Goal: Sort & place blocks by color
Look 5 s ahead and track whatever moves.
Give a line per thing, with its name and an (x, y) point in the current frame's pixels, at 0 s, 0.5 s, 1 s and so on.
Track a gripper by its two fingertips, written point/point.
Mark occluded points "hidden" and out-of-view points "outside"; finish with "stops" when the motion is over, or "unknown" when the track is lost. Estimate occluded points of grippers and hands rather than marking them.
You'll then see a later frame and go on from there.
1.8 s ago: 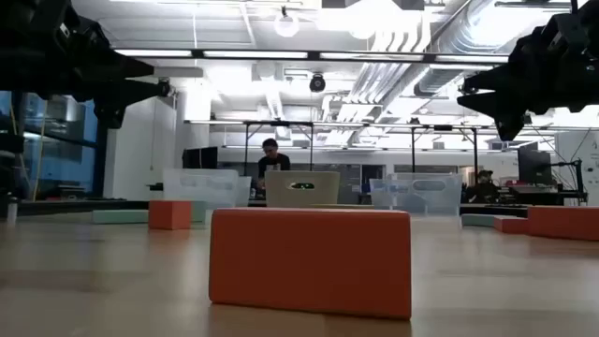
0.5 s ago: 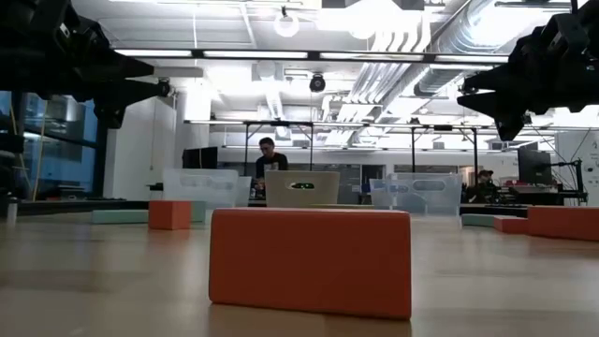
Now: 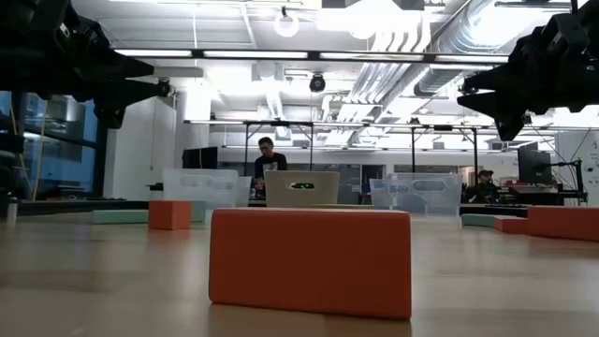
robot's right gripper: (463, 87)/(457, 102) (463, 87)/(457, 102) (463, 88)/(457, 102) (461, 88)/(456, 103) (459, 86)/(455, 103) (465, 45)/(457, 66) outside/(466, 19) (486, 32)/(488, 50) (516, 52)/(520, 72) (515, 86)/(523, 102) (525, 116)/(536, 130)

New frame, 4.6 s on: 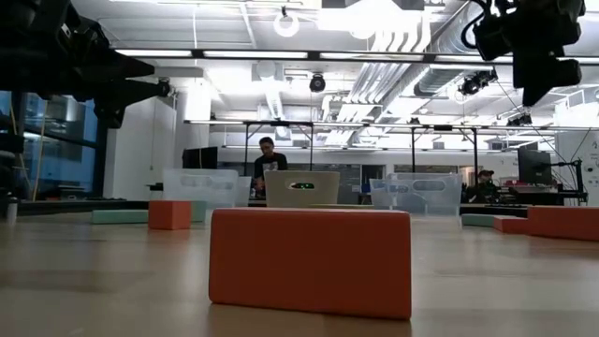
yellow block: hidden hidden hidden hidden hidden hidden hidden hidden hidden (484, 151) (438, 124)
robot's right gripper: (519, 91)/(527, 107) (528, 122)/(537, 134) (543, 155)/(547, 159) (566, 182)/(563, 179) (575, 207)/(566, 200) (564, 210)/(558, 203) outside (586, 226)/(578, 217) (580, 224)/(579, 220) (517, 177)/(522, 176) (431, 124)/(440, 126)

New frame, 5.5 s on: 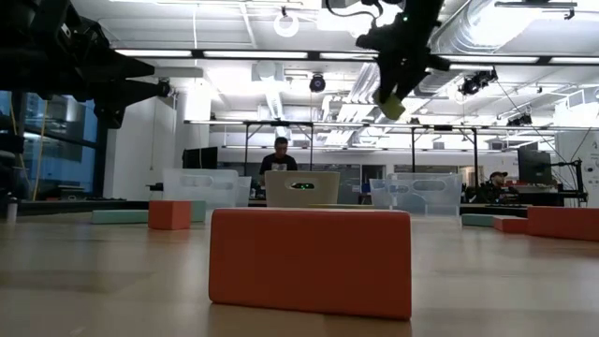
yellow block: (389, 104) (374, 97) (388, 135) (401, 173) (410, 197) (413, 200) (416, 203) (411, 206) stops
robot's left gripper: (165, 89)/(159, 76) (164, 90)/(160, 76) (165, 91)/(160, 76) (165, 91)/(160, 76) (165, 91)/(160, 76) (165, 91)/(160, 76) (165, 91)/(160, 76) (165, 91)/(160, 76) (165, 88)/(162, 71) (162, 52)/(159, 35) (157, 83)/(159, 73)
robot's right gripper: (382, 104)/(391, 105) (368, 97)/(376, 98) (383, 140)/(391, 141) (392, 172)/(401, 173) (399, 194)/(408, 194) (406, 201)/(415, 201) (403, 203)/(414, 203) (398, 202)/(412, 203) (393, 187)/(407, 188) (380, 143)/(392, 143) (357, 109)/(370, 111)

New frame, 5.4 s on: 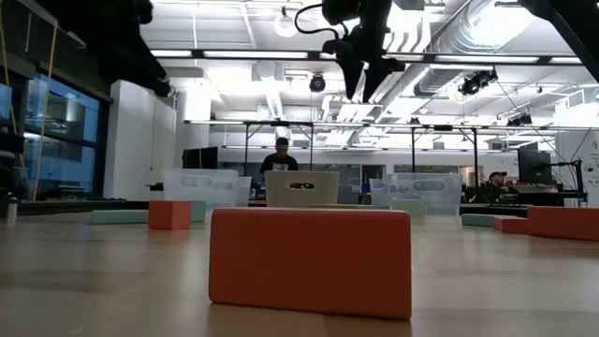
flat green block: (121, 216) (121, 216) (121, 216) (121, 216) (121, 216) (121, 216) (120, 215) (151, 176) (199, 128) (220, 116) (218, 143)
robot's left gripper: (168, 91)/(169, 81) (152, 141)/(160, 130) (134, 186)/(144, 181) (125, 205)/(135, 205) (127, 211)/(136, 211) (121, 225)/(129, 228) (124, 224)/(126, 225) (158, 181)/(159, 180) (207, 130)/(208, 129) (224, 114)/(226, 114) (216, 157)/(218, 157)
robot's right gripper: (350, 100)/(363, 103) (353, 101)/(365, 104) (353, 101)/(365, 104) (353, 101)/(365, 104) (353, 101)/(364, 104) (351, 101)/(363, 104) (351, 101)/(363, 104) (348, 100)/(361, 103) (340, 93)/(354, 97) stops

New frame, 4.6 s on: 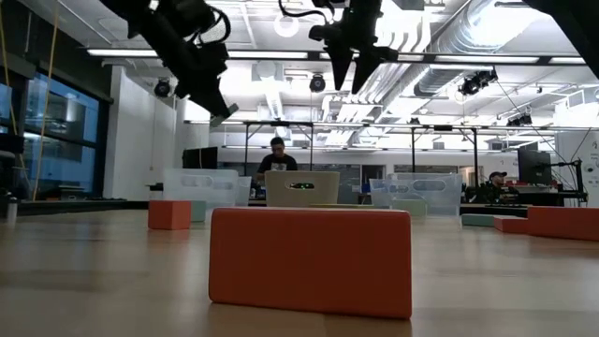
flat green block: (224, 115) (217, 150) (210, 185) (205, 208) stops
robot's left gripper: (224, 117)/(226, 117) (215, 166)/(217, 166) (218, 181)/(220, 181) (215, 197)/(217, 197) (213, 201)/(216, 201) (212, 201)/(217, 201) (219, 186)/(224, 185) (221, 148)/(226, 146) (221, 114)/(225, 111) (222, 89)/(225, 85) (223, 85)/(226, 80)
robot's right gripper: (338, 91)/(353, 94) (336, 91)/(350, 94) (335, 91)/(349, 94) (335, 91)/(349, 94) (335, 91)/(349, 94) (335, 91)/(349, 94) (334, 90)/(348, 95) (336, 83)/(353, 93) (344, 59)/(363, 75) (389, 72)/(412, 84) (512, 130)/(520, 126)

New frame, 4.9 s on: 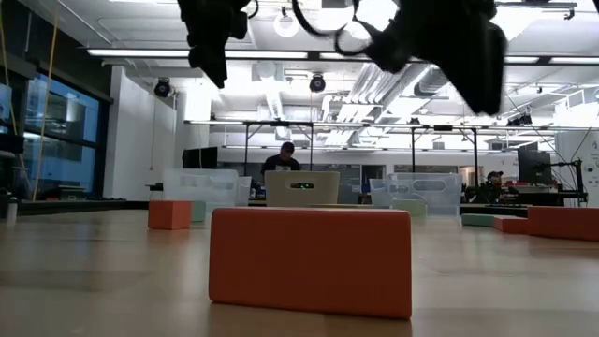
long red block: (567, 223) (567, 223) (567, 223) (567, 223) (563, 217) (557, 208) (411, 136) (345, 95) (334, 79) (330, 70) (327, 60)
robot's left gripper: (223, 86)/(225, 80) (224, 85)/(226, 80) (226, 85)/(229, 80) (230, 84)/(234, 78) (231, 84)/(235, 78) (231, 84)/(235, 78) (231, 84)/(236, 78) (230, 85)/(235, 80) (252, 76)/(257, 71) (251, 76)/(261, 69) (280, 49)/(284, 39)
robot's right gripper: (487, 116)/(499, 116) (558, 146)/(564, 140) (569, 180)/(589, 179) (568, 210)/(587, 208) (565, 232)/(586, 231) (551, 214)/(563, 216) (390, 128)/(400, 136) (329, 90)/(336, 97) (328, 74)/(333, 81) (327, 62)/(330, 68) (323, 60)/(325, 66)

